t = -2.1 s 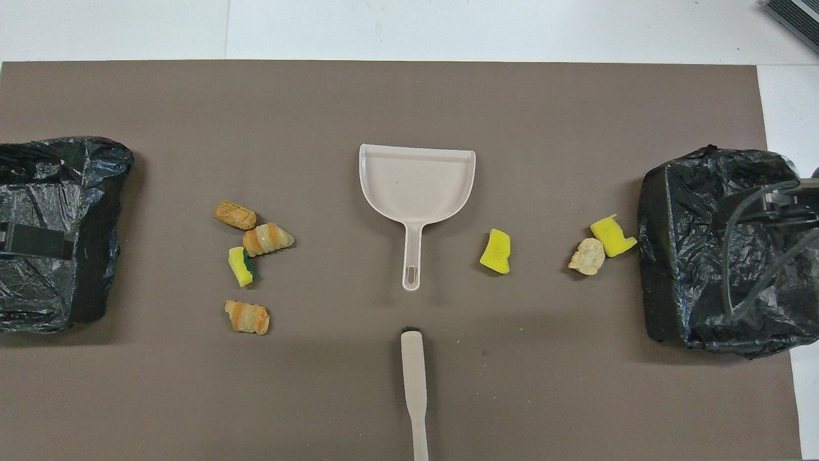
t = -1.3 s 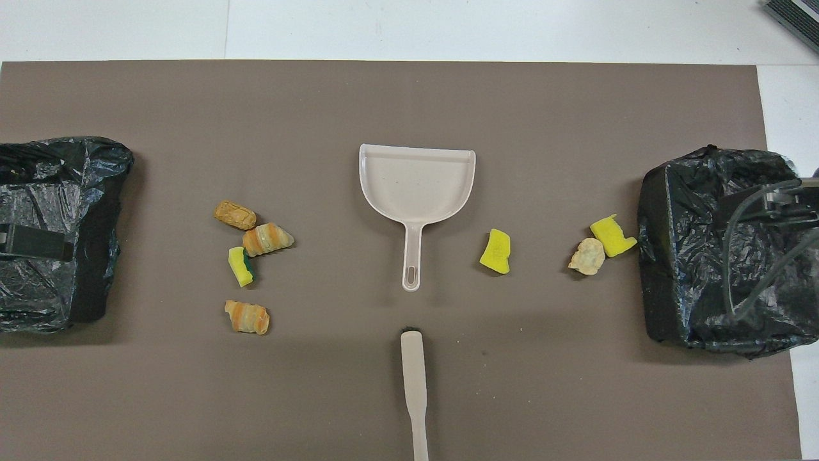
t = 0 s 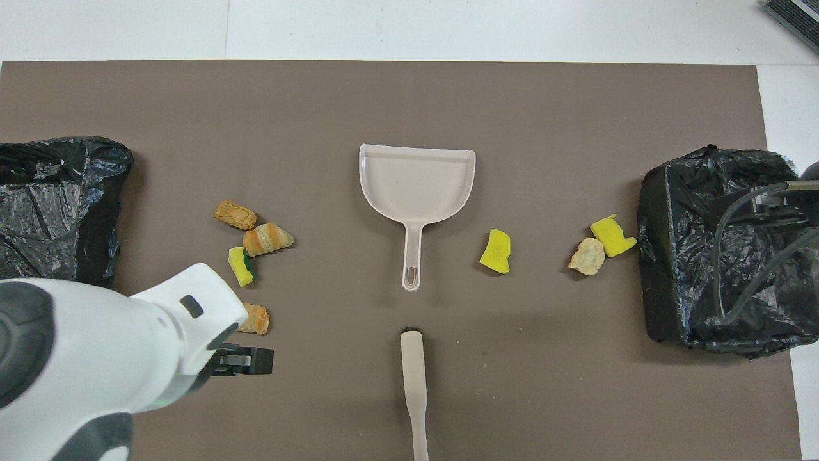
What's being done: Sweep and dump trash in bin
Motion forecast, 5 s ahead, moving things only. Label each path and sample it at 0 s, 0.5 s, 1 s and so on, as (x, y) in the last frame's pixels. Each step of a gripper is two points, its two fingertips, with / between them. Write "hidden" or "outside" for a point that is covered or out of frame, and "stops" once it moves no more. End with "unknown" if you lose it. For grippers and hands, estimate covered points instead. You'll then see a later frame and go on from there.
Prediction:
beige dustpan: (416, 195) (416, 195) (416, 195) (416, 195) (416, 195) (416, 195) (417, 195) (425, 192) (418, 177) (440, 207) (439, 244)
beige hand brush: (416, 398) (416, 398) (416, 398) (416, 398) (416, 398) (416, 398) (414, 399) (393, 403) (324, 389) (243, 347) (175, 295)
robot's left gripper: (251, 358)/(181, 356) (331, 379)/(268, 382) (407, 420)/(351, 423) (443, 437)/(392, 437) (448, 445)/(399, 443) (445, 446)/(399, 444) (425, 447)/(412, 446) (398, 459)/(384, 458) (331, 432)/(316, 432) (253, 391)/(237, 392) (184, 327)/(169, 330)
robot's right gripper: (780, 222)/(709, 221) (755, 219)/(685, 220) (684, 220)/(619, 222) (589, 222)/(530, 218) (485, 233)/(432, 227) (435, 246)/(389, 241) (423, 251)/(399, 248) (435, 248)/(419, 248) (463, 232)/(448, 240) (512, 226)/(505, 241) (515, 245)/(513, 261)

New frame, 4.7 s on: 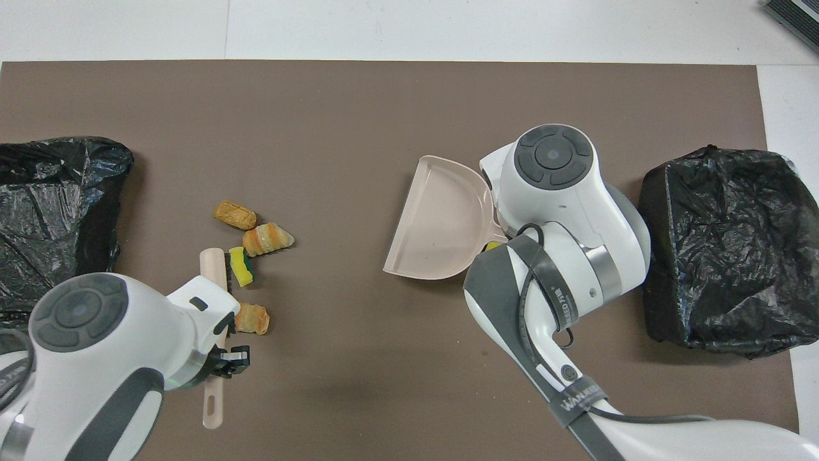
beige dustpan: (450, 222) (433, 258) (431, 259) (423, 261) (417, 262) (410, 264) stops
beige hand brush: (214, 330) (152, 273) (192, 266) (235, 270) (296, 286) (349, 301) (324, 309) (284, 323) (226, 355) (239, 348) (271, 313)
brown bread nugget: (235, 215) (235, 215) (235, 215) (271, 209) (324, 204) (332, 204) stops
striped croissant piece: (267, 239) (267, 239) (267, 239) (277, 239) (328, 241) (412, 255) (409, 258) stops
yellow-green sponge piece: (241, 266) (241, 266) (241, 266) (258, 271) (317, 287) (376, 299) (387, 303) (393, 306) stops
robot's left gripper: (229, 372)/(213, 375) (165, 315)/(149, 318) (203, 303)/(189, 304) (247, 305)/(233, 306) (304, 320)/(291, 320) (357, 337)/(344, 337) (358, 346)/(344, 346) (292, 361)/(277, 364) (246, 399)/(231, 406) (263, 379)/(249, 387) (300, 339)/(286, 344)
robot's right gripper: (522, 231)/(517, 247) (501, 252)/(500, 268) (496, 248)/(496, 264) (487, 249)/(487, 265) (482, 250)/(483, 265) (475, 251)/(475, 267) stops

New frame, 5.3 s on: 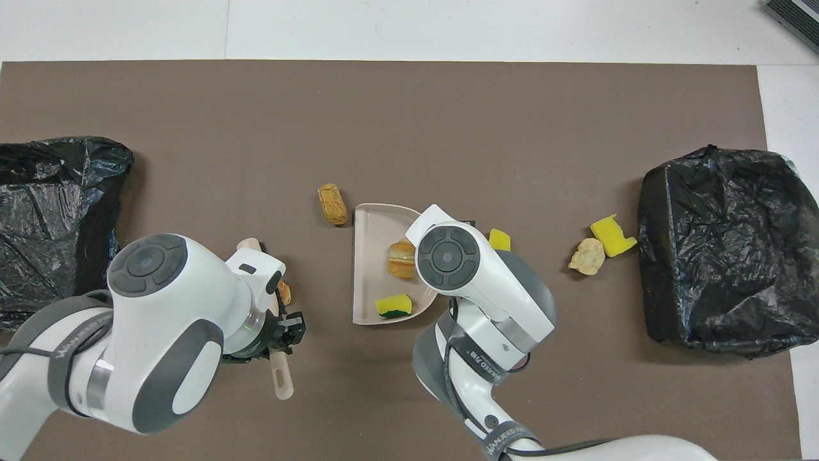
beige dustpan: (406, 264) (406, 264) (406, 264) (407, 264) (412, 266) (415, 267) (419, 269) stops
beige hand brush: (265, 312) (228, 350) (272, 332) (342, 333) (351, 313) (305, 270) (260, 207) (264, 190) (275, 222) (292, 258) (315, 280)
brown bread nugget: (333, 204) (333, 204) (333, 204) (333, 204) (333, 204) (333, 204) (333, 204) (333, 204) (337, 212) (355, 242) (366, 264)
yellow-green sponge piece: (393, 306) (393, 306) (393, 306) (395, 307) (401, 309) (406, 312) (411, 314) stops
small striped pastry piece: (267, 295) (267, 295) (294, 290) (348, 282) (365, 286) (374, 293) (380, 297) stops
robot's left gripper: (285, 348)/(271, 354) (247, 386)/(232, 393) (290, 364)/(277, 368) (361, 368)/(347, 370) (369, 361)/(355, 359) (296, 319)/(283, 316) (233, 242)/(222, 233) (234, 221)/(225, 211) (247, 255)/(239, 245) (268, 301)/(258, 292) (320, 329)/(309, 323)
robot's right gripper: (472, 252)/(473, 268) (472, 252)/(473, 268) (472, 252)/(473, 268) (474, 252)/(475, 268) (478, 253)/(480, 268) (480, 253)/(481, 268) (487, 253)/(488, 269) stops

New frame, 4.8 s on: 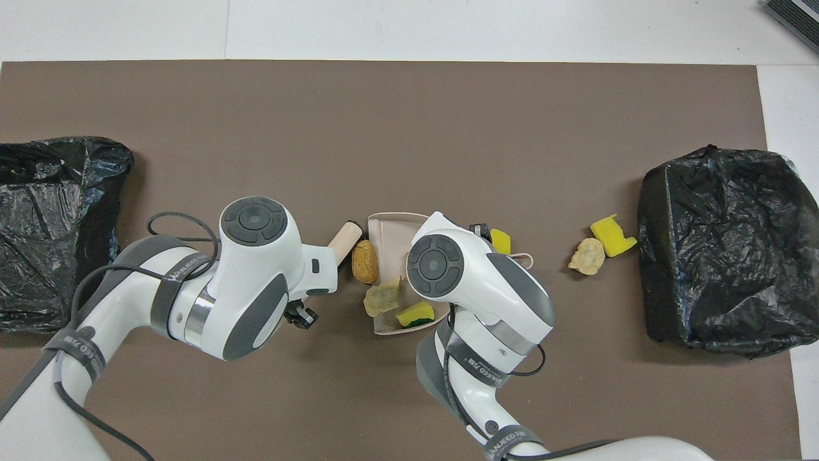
beige dustpan: (422, 270) (422, 270) (422, 268) (419, 259) (418, 240) (443, 214) (459, 206) (494, 199) (575, 186) (680, 183) (764, 210)
beige hand brush: (311, 273) (320, 288) (315, 299) (279, 308) (275, 341) (341, 361) (373, 366) (392, 369) (393, 370) stops
brown bread nugget: (365, 261) (368, 266) (369, 268) (366, 255) (365, 231) (393, 204) (426, 198) (473, 193) (555, 181) (660, 176) (749, 201)
striped croissant piece: hidden hidden (417, 264) (415, 254) (416, 236) (449, 214) (467, 207) (503, 201) (583, 190) (688, 188) (779, 213)
yellow-green sponge piece: (416, 315) (417, 314) (416, 312) (411, 303) (408, 286) (445, 261) (463, 255) (502, 248) (583, 237) (683, 235) (771, 257)
small striped pastry piece: (383, 298) (385, 300) (385, 299) (381, 288) (379, 268) (417, 246) (435, 238) (473, 232) (555, 219) (656, 214) (743, 238)
robot's left gripper: (291, 315)/(282, 306) (338, 335)/(325, 332) (318, 338)/(305, 336) (272, 347)/(257, 346) (276, 387)/(260, 387) (349, 403)/(333, 403) (399, 394)/(386, 395) (407, 404)/(393, 405) (409, 405)/(396, 407) (418, 401)/(394, 406) (422, 370)/(374, 383)
robot's right gripper: (490, 254)/(492, 269) (491, 254)/(493, 269) (492, 253)/(493, 269) (488, 247)/(489, 263) (488, 238)/(487, 254) (515, 216)/(515, 232) (524, 208)/(523, 225) (564, 199)/(565, 216) (643, 182)/(644, 200) (757, 187)/(755, 205) outside

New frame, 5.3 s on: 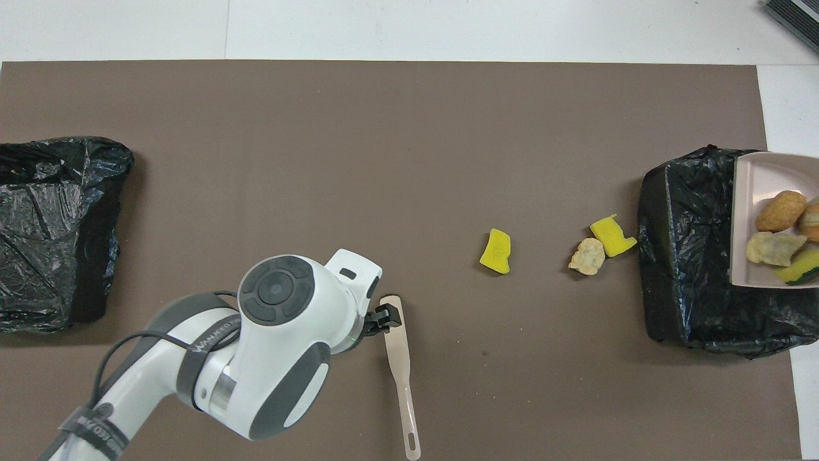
beige dustpan: (786, 222) (790, 233) (791, 227) (801, 215) (800, 193) (792, 185) (759, 179) (695, 179) (625, 168) (550, 166) (469, 175)
brown bread nugget: (781, 211) (777, 220) (712, 220) (703, 218) (703, 218) (703, 218) (703, 218) hidden (703, 218) hidden (703, 218)
striped croissant piece: (811, 222) (813, 233) (760, 232) (739, 243) (738, 243) (738, 243) (738, 243) (738, 243) hidden hidden (738, 243)
yellow-green sponge piece: (801, 266) (797, 275) (782, 270) (799, 263) hidden (765, 268) (751, 274) (751, 274) hidden hidden (751, 274)
small striped pastry piece: (774, 248) (769, 260) (728, 256) (719, 252) (719, 252) (719, 252) (719, 252) (719, 252) hidden hidden (719, 252)
robot's left gripper: (387, 326)/(337, 343) (283, 314)/(227, 326) (212, 296)/(153, 303) (151, 282)/(86, 287) (104, 270)/(34, 273) (112, 263)/(41, 264) (90, 217)/(15, 219) stops
robot's right gripper: outside outside outside outside outside outside outside (804, 197)/(797, 217) (701, 224)/(687, 237) (591, 241)/(574, 248) (492, 251)/(476, 254)

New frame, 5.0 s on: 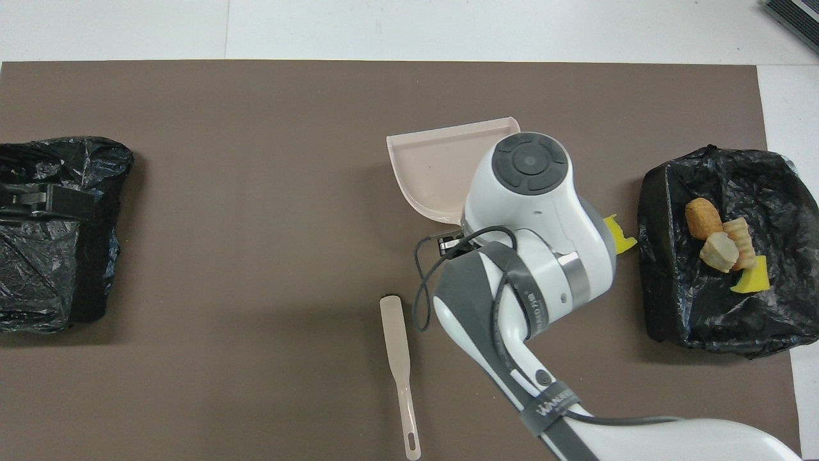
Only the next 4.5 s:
beige dustpan: (461, 175) (420, 179) (406, 179) stops
robot's left gripper: (91, 214)/(17, 217) (91, 214)/(17, 217) (91, 214)/(17, 217) (91, 214)/(17, 217) (95, 216)/(21, 219) (96, 216)/(22, 219) (98, 216)/(25, 219) (128, 198)/(58, 206) (234, 180)/(172, 195) (358, 186)/(305, 204)
robot's right gripper: (483, 252)/(466, 255) (427, 252)/(411, 254) (420, 243)/(405, 244) (432, 237)/(394, 239) (443, 233)/(394, 235) (474, 259)/(419, 263) (496, 307)/(442, 312) (463, 351)/(411, 359) (438, 385)/(387, 394) (426, 402)/(384, 409)

